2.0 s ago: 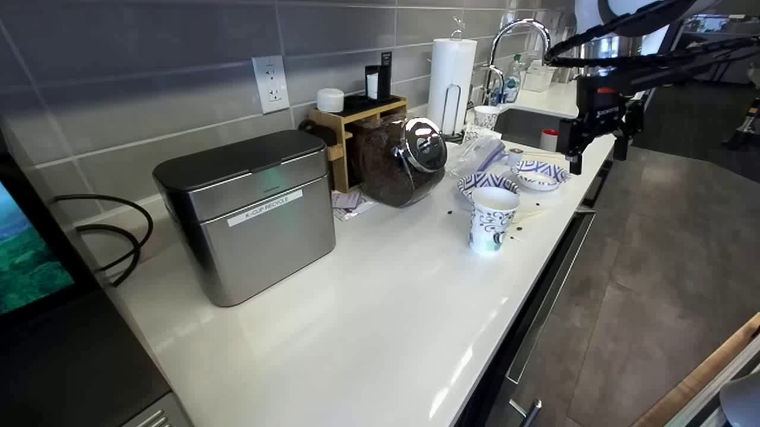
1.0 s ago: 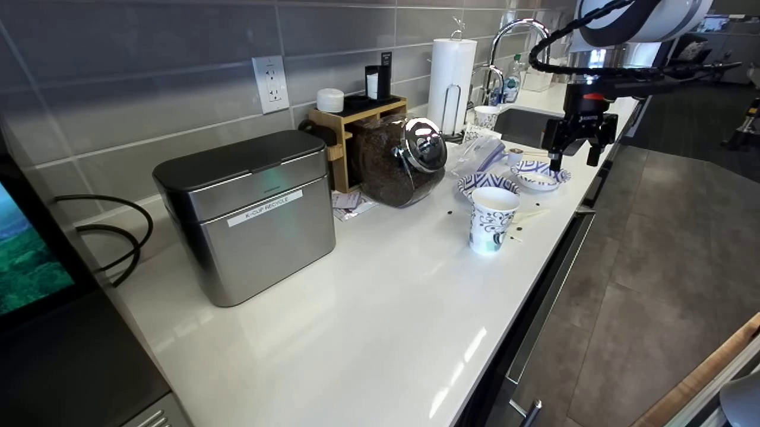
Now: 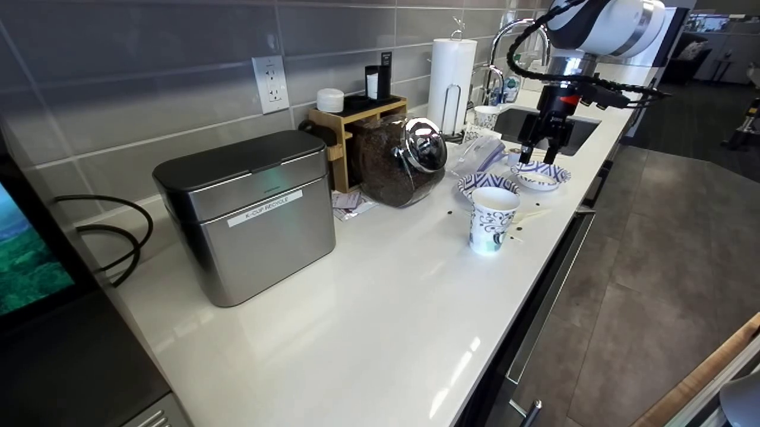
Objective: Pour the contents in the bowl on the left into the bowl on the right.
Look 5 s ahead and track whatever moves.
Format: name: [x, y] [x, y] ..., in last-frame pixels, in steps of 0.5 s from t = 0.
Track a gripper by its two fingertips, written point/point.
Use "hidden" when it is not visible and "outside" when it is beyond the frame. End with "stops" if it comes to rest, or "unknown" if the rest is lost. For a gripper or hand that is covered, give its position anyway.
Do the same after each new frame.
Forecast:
gripper: [547, 164]/[525, 164] [544, 166]/[524, 164] [532, 166]/[515, 162] [515, 166]/[500, 161] [507, 172]/[493, 167] [500, 177]/[489, 174] [499, 181]/[491, 179] [502, 184]/[491, 181] [496, 190]/[494, 189] stops

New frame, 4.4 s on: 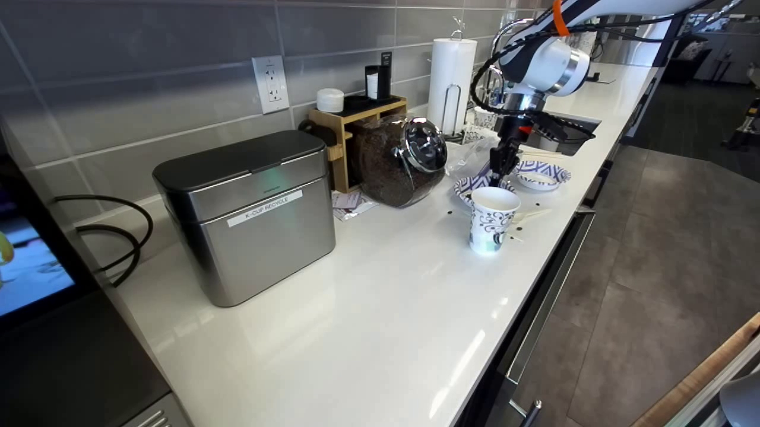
blue and white patterned paper bowl: [484, 192] [494, 181] [504, 170] [514, 160] [527, 152] [541, 145] [546, 140] [546, 137] stops
dark coffee beans: hidden hidden hidden [515, 164] [528, 157] [541, 150] [546, 145] stops
gripper: [495, 189]/[494, 189] [496, 188]/[495, 188] [501, 179]/[501, 179] [524, 158]/[523, 158] [540, 146]/[540, 145] [555, 139]/[554, 138] [554, 135]/[553, 135] [554, 135]/[553, 135] [558, 127]/[558, 127] stops

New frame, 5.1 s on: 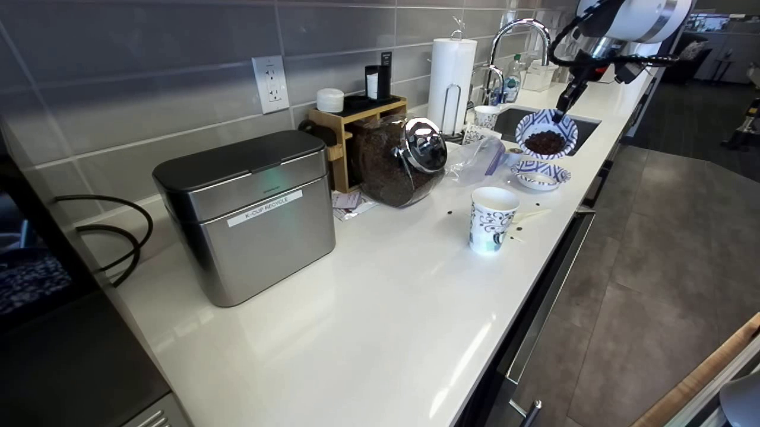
blue and white patterned paper bowl: [546, 134] [551, 132] [556, 130] [556, 128] [556, 126] [555, 121] [555, 114] [555, 110] [557, 112] [562, 113] [564, 113]
dark coffee beans: [545, 142] [549, 142] [553, 141] [554, 139] [554, 137] [553, 134] [551, 129] [550, 126] [552, 130] [558, 131] [556, 140]
gripper: [556, 121]/[556, 122] [558, 118]/[557, 118] [565, 114]/[564, 115] [565, 110]/[565, 111] [565, 111]/[565, 111] [564, 96]/[563, 97] [564, 93]/[564, 93] [564, 86]/[564, 87] [566, 89]/[566, 90] [572, 90]/[571, 91] [573, 88]/[573, 89]

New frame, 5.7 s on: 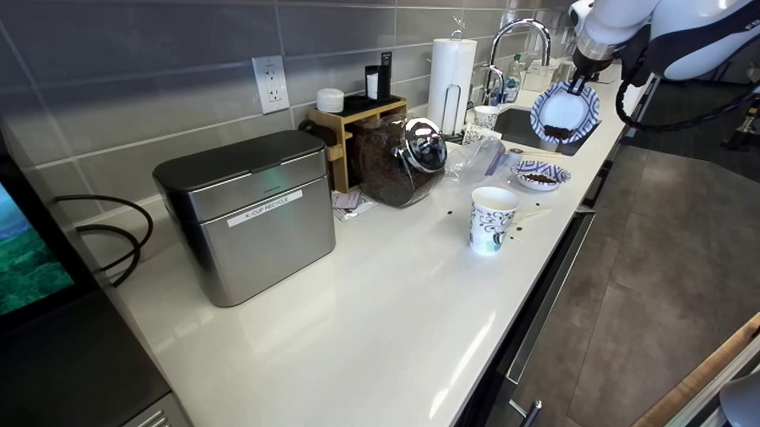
blue and white patterned paper bowl: [564, 113] [564, 108] [568, 103] [573, 98] [582, 92] [590, 87] [595, 84] [600, 91] [597, 107] [578, 124] [563, 136]
gripper: [573, 88]/[573, 89] [570, 82]/[570, 83] [571, 76]/[571, 77] [576, 71]/[575, 72] [582, 64]/[581, 65] [594, 56]/[594, 57] [595, 54]/[595, 55] [600, 59]/[599, 61] [607, 79]/[606, 80] [587, 98]/[587, 99] [573, 119]/[573, 120]

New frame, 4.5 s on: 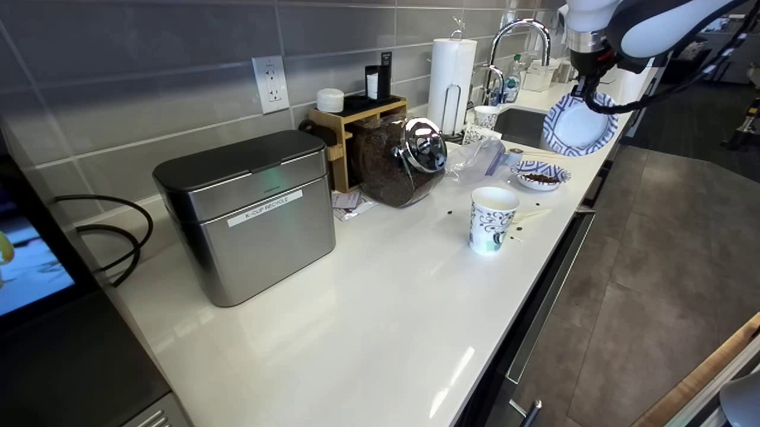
blue and white patterned paper bowl: [579, 123] [564, 135] [548, 146] [536, 158] [530, 168] [527, 174] [525, 177] [520, 178] [515, 186] stops
gripper: [589, 97]/[588, 98] [574, 118]/[573, 119] [557, 130]/[557, 131] [540, 141]/[540, 141] [533, 154]/[533, 155] [534, 161]/[534, 161] [531, 162]/[531, 163] [528, 164]/[527, 164] [528, 162]/[525, 164] [531, 152]/[522, 160] [538, 143]/[527, 154]

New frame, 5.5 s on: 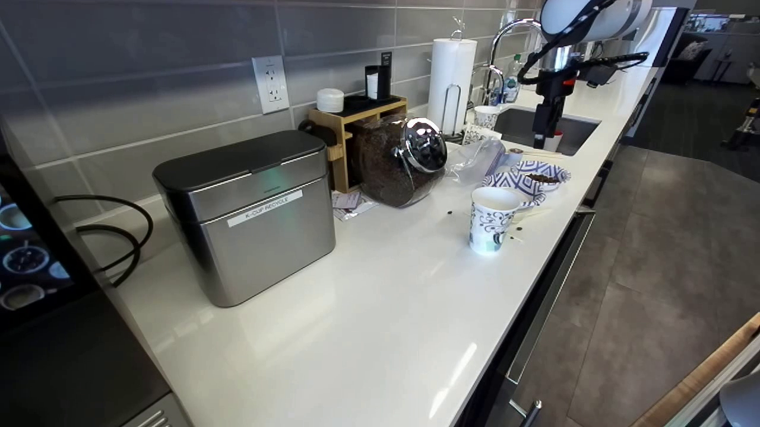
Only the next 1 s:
gripper: [549, 137]/[539, 148] [554, 127]/[544, 138] [558, 118]/[548, 128]

